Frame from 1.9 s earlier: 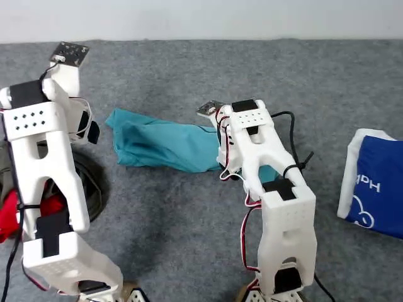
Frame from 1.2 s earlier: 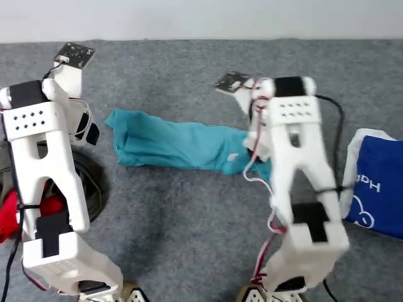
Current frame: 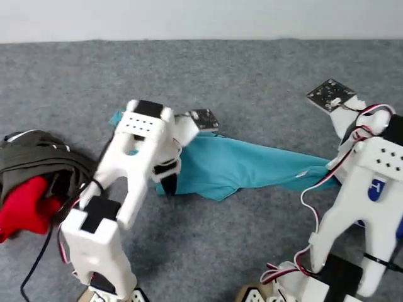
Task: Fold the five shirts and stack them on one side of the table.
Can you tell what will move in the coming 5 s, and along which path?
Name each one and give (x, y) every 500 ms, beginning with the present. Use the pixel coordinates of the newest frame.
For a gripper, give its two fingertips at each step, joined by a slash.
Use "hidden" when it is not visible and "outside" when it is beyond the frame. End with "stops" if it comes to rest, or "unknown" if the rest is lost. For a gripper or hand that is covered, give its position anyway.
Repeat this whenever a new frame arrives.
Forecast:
teal T-shirt: (219, 162) (223, 149) (227, 136) (231, 116) (220, 110) (211, 149) (215, 177) (218, 170) (215, 163) (215, 161) (214, 168)
left gripper: (171, 196)/(162, 189) (157, 158)/(149, 153) (142, 120)/(136, 116) (112, 79)/(107, 75) (39, 53)/(31, 43) (28, 91)/(20, 78) (67, 123)/(62, 113) (110, 102)/(108, 95) (131, 87)/(128, 80) (148, 91)/(144, 86) (152, 114)/(147, 111)
right gripper: (338, 171)/(342, 171) (345, 148)/(350, 146) (353, 124)/(357, 121) (372, 94)/(376, 87) (397, 91)/(402, 81) (394, 137)/(399, 126) (371, 159)/(376, 149) (333, 139)/(337, 130) (318, 118)/(322, 109) (314, 109)/(318, 103) (307, 132)/(312, 129)

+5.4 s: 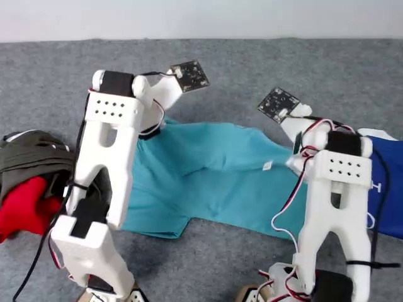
teal T-shirt: (213, 178) (211, 186) (209, 189) (208, 194) (208, 195) (208, 195) (211, 187) (211, 187) (211, 187) (213, 182) (215, 180)
left gripper: (154, 138)/(148, 137) (145, 169)/(139, 167) (135, 197)/(128, 196) (132, 182)/(119, 179) (133, 161)/(121, 159) (147, 148)/(140, 146) (147, 132)/(141, 131) (144, 131)/(134, 130) (147, 143)/(140, 142) (153, 134)/(147, 133) (156, 131)/(150, 130)
right gripper: (301, 162)/(306, 159) (296, 191)/(301, 189) (292, 216)/(297, 215) (290, 218)/(302, 218) (288, 196)/(300, 196) (277, 178)/(284, 177) (278, 153)/(283, 152) (271, 157)/(283, 157) (268, 169)/(274, 168) (272, 159)/(278, 158) (285, 151)/(290, 151)

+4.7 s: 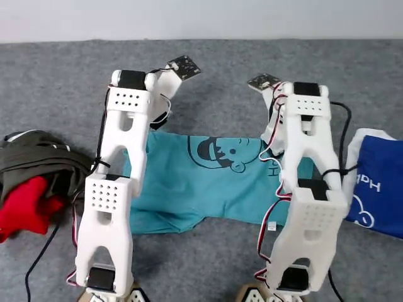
left gripper: (156, 130)/(150, 129) (156, 132)/(151, 131) (157, 133)/(151, 131) (157, 133)/(151, 131) (154, 130)/(144, 128) (90, 154)/(77, 152) outside outside outside outside outside
right gripper: (273, 155)/(279, 154) (292, 149)/(298, 149) (296, 146)/(302, 146) (290, 146)/(297, 146) (286, 138)/(298, 139) (249, 161)/(260, 158) (173, 204)/(181, 199) (154, 233)/(165, 227) (154, 236)/(165, 232) (159, 234)/(166, 231) (160, 220)/(165, 217)

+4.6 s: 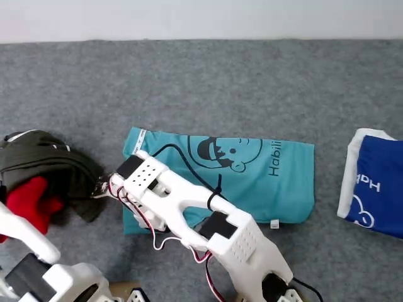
right gripper: (161, 233)/(166, 231) (160, 217)/(165, 214) (159, 200)/(164, 197) (183, 183)/(188, 180) (190, 179)/(197, 175) (186, 170)/(196, 164) (185, 171)/(195, 165) (167, 183)/(178, 176) (146, 211)/(157, 204) (133, 241)/(143, 236) (135, 237)/(141, 233)

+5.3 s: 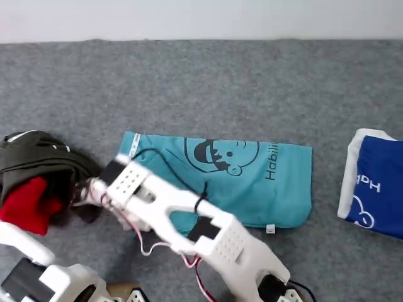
right gripper: (139, 232)/(144, 228) (156, 193)/(161, 190) (172, 179)/(177, 176) (181, 166)/(188, 162) (179, 169)/(188, 164) (178, 172)/(188, 167) (184, 188)/(194, 183) (196, 212)/(205, 207) (217, 200)/(227, 195) (270, 191)/(285, 190) (280, 186)/(298, 188)

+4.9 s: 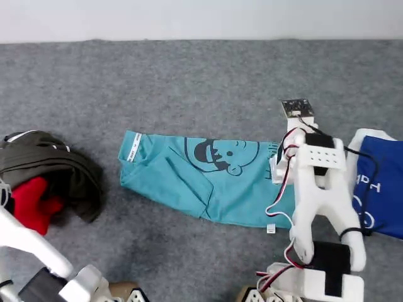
teal T-shirt: (219, 177) (219, 177) (215, 177) (208, 176) (187, 175) (177, 173) (172, 171) stops
left gripper: (11, 216)/(3, 218) (11, 216)/(3, 218) (11, 216)/(3, 218) (11, 216)/(3, 218) (11, 216)/(3, 218) (11, 216)/(3, 218) (11, 216)/(3, 218) (11, 216)/(3, 218) (14, 217)/(5, 219) (22, 222)/(11, 224) (22, 222)/(11, 224)
right gripper: (280, 186)/(300, 187) (279, 189)/(290, 189) (268, 186)/(275, 185) (251, 178)/(257, 176) (206, 177)/(212, 175) (179, 167)/(184, 164) (156, 167)/(162, 163) (161, 159)/(169, 154) (162, 158)/(170, 152) (152, 155)/(157, 150) (165, 145)/(171, 141)

